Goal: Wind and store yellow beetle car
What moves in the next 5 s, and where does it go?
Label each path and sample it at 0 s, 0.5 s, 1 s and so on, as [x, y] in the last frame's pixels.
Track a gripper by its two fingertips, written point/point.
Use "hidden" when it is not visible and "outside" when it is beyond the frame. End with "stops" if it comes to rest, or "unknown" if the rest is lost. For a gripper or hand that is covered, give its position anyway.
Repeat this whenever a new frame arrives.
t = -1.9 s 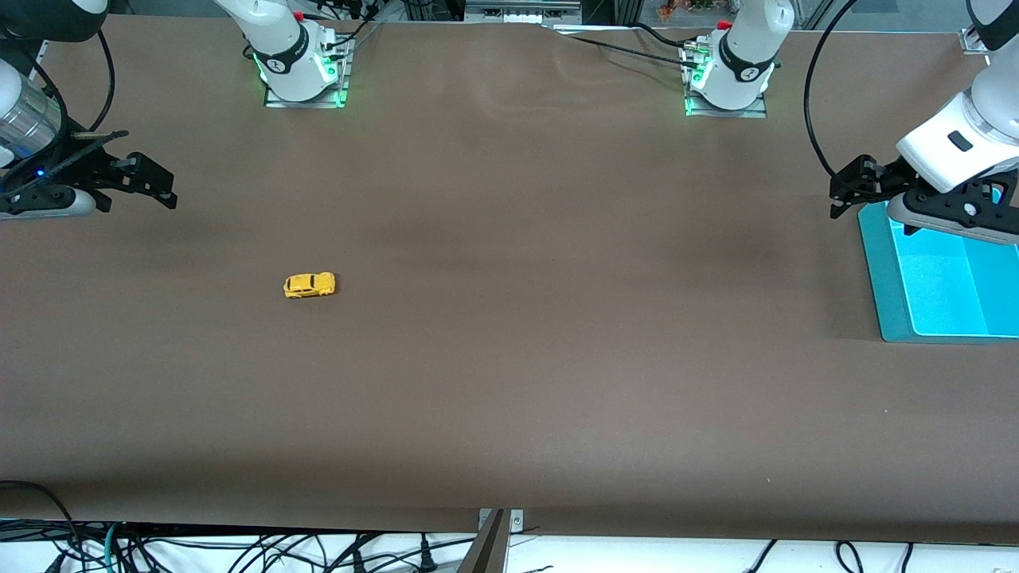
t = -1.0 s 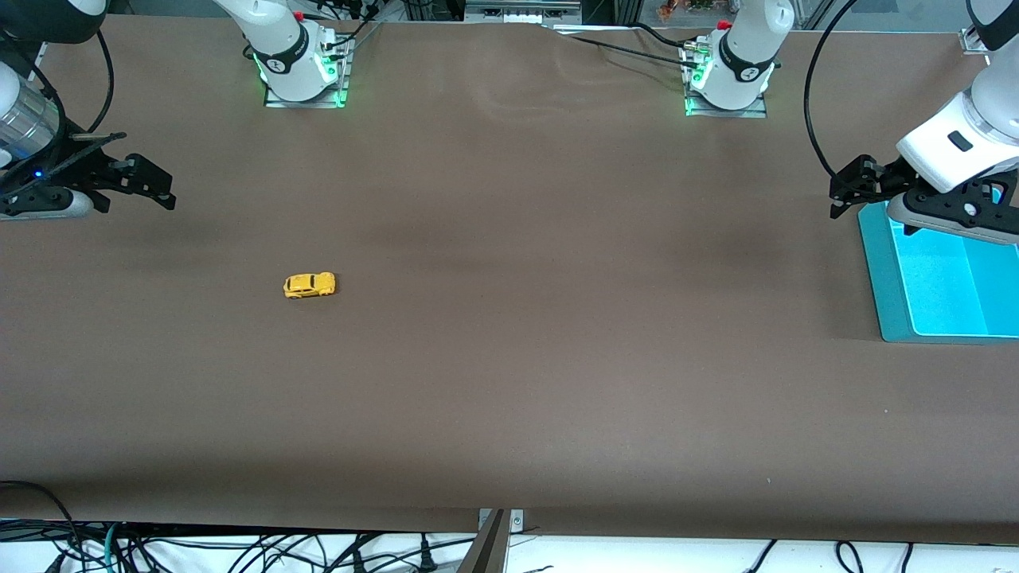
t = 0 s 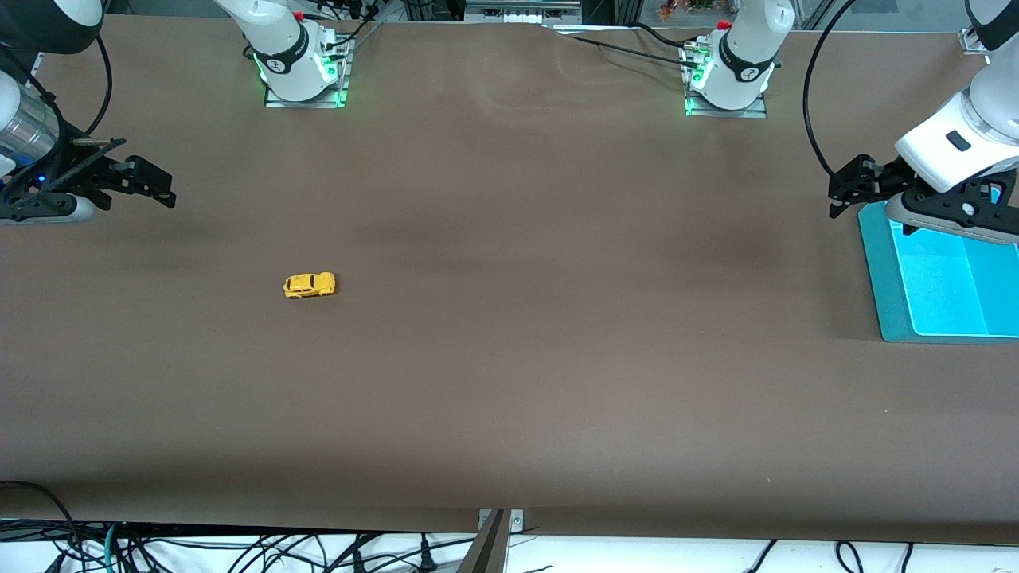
yellow toy beetle car: [310, 285] [310, 285] [310, 285] [310, 285] [310, 285] [310, 285] [310, 285] [317, 286] [323, 284] [297, 284] [254, 285]
robot's left gripper: [835, 211]/[902, 226] [834, 211]/[900, 226] [828, 209]/[895, 226] [829, 209]/[895, 225] [831, 209]/[897, 225] [832, 211]/[898, 226] [819, 216]/[883, 232] [808, 214]/[872, 231] [806, 213]/[870, 231] [795, 200]/[858, 219] [793, 198]/[855, 217]
robot's right gripper: [112, 205]/[170, 202] [117, 199]/[176, 196] [188, 226]/[240, 208] [280, 263]/[304, 225] [294, 288]/[299, 248] [306, 299]/[306, 262] [306, 294]/[306, 275] [312, 296]/[313, 278] [322, 293]/[322, 275] [310, 294]/[311, 275] [240, 294]/[242, 277]

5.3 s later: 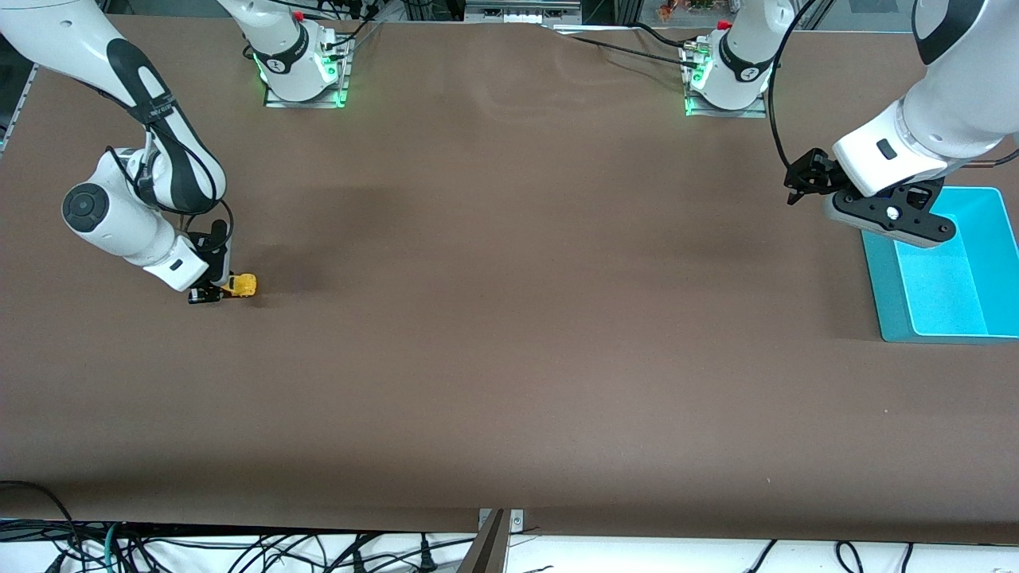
yellow toy beetle car: [231, 285] [235, 285] [318, 281] [471, 273] [624, 266] [707, 262] [737, 261] [767, 259] stops
robot's left gripper: [794, 198]/[856, 217] [794, 198]/[856, 217] [794, 198]/[856, 217] [792, 199]/[854, 218] [788, 193]/[842, 222] [774, 184]/[813, 222] [769, 203]/[787, 248] [772, 213]/[784, 254] [766, 230]/[774, 269] [770, 237]/[778, 275] [768, 253]/[771, 277]
robot's right gripper: [226, 294]/[228, 276] [226, 298]/[228, 274] [208, 320]/[211, 279] [153, 300]/[176, 253] [149, 233]/[200, 199] [151, 218]/[207, 198] [137, 215]/[193, 197] [133, 218]/[191, 199] [122, 222]/[180, 204] [127, 225]/[183, 207] [134, 240]/[187, 224]

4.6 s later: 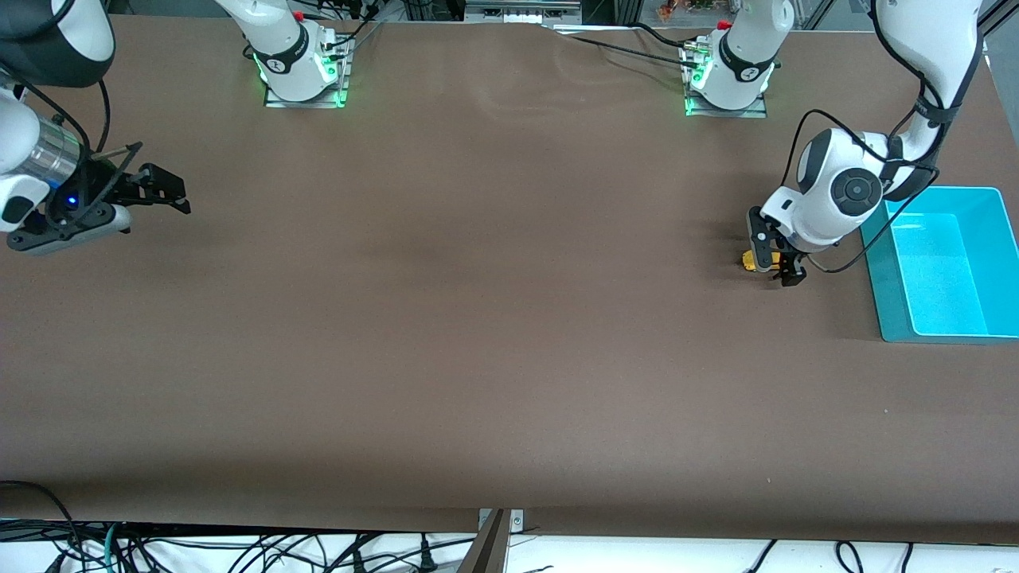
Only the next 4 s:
yellow toy beetle car: [767, 259] [771, 259] [809, 252] [900, 242] [921, 262] [917, 266] hidden hidden hidden
robot's left gripper: [771, 238]/[779, 276] [769, 256]/[772, 276] [806, 244]/[808, 266] [908, 229]/[911, 252] [923, 252]/[926, 274] [956, 251]/[962, 295] [927, 247]/[944, 296] [843, 218]/[882, 263] [817, 238]/[875, 260]
robot's right gripper: [130, 227]/[185, 209] [131, 242]/[184, 226] [111, 240]/[168, 229] [103, 230]/[163, 218] stops

